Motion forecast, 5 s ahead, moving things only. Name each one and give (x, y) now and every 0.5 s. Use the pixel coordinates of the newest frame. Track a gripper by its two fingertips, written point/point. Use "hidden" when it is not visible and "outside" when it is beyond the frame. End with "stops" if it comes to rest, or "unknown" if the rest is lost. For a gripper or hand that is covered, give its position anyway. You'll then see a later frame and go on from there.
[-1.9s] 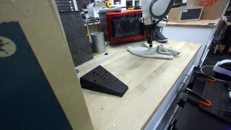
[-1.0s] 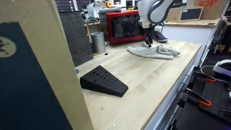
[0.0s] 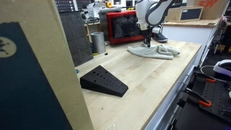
gripper: (149, 46)/(149, 46) (150, 46)/(150, 46) (150, 46)/(150, 46) (150, 45)/(150, 45) (149, 42)/(149, 42) (151, 46)/(151, 46) (151, 47)/(151, 47) (151, 46)/(151, 46) (150, 44)/(150, 44) (150, 42)/(147, 44) (158, 35)/(150, 38)

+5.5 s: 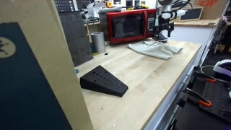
gripper: (168, 37)/(158, 39) (167, 39)/(157, 40) (168, 43)/(158, 43) (169, 44)/(159, 45) (166, 46)/(162, 46) (163, 46)/(162, 46) (162, 46)/(160, 46) (162, 46)/(160, 47) (164, 44)/(161, 45) (163, 43)/(163, 43) (160, 43)/(160, 43)

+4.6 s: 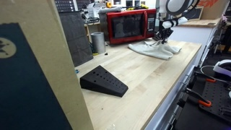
patterned white towel: (155, 50) (155, 50) (156, 49) (154, 52) (150, 55) (147, 58) (144, 62) stops
gripper: (163, 43)/(163, 43) (158, 43)/(158, 43) (144, 44)/(144, 44) (133, 50)/(133, 50) (129, 58)/(129, 58) (124, 63)/(124, 63) (121, 59)/(119, 59) (129, 41)/(123, 41) (138, 43)/(132, 45) (140, 47)/(133, 52) (142, 47)/(134, 51)

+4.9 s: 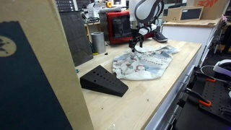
gripper: (141, 47)/(134, 52) (144, 45)/(137, 49) (145, 48)/(138, 53) (146, 48)/(140, 53) (148, 47)/(141, 52) (146, 49)/(141, 54) (144, 47)/(140, 53) (145, 46)/(142, 52) (143, 49)/(143, 51) (142, 48)/(142, 49) (143, 41)/(142, 42)

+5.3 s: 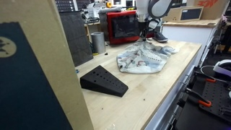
patterned white towel: (145, 57) (145, 57) (145, 57) (145, 56) (146, 54) (146, 53) (145, 57) stops
gripper: (144, 40)/(144, 40) (147, 39)/(145, 41) (147, 40)/(146, 41) (148, 38)/(147, 38) (150, 30)/(150, 30) (150, 24)/(149, 25) (151, 20)/(147, 25) (146, 29)/(138, 34) (140, 46)/(133, 51) (144, 59)/(140, 63) (142, 65)/(142, 66)

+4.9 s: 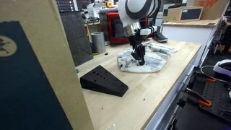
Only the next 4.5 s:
patterned white towel: (145, 57) (146, 58) (146, 60) (146, 61) (146, 63) stops
gripper: (143, 64)/(142, 65) (142, 65)/(142, 65) (143, 67)/(143, 67) (144, 73)/(144, 73) (147, 75)/(147, 78) (141, 54)/(141, 60) (140, 41)/(137, 46) (142, 39)/(137, 42) (141, 42)/(137, 43) (139, 44)/(139, 44)

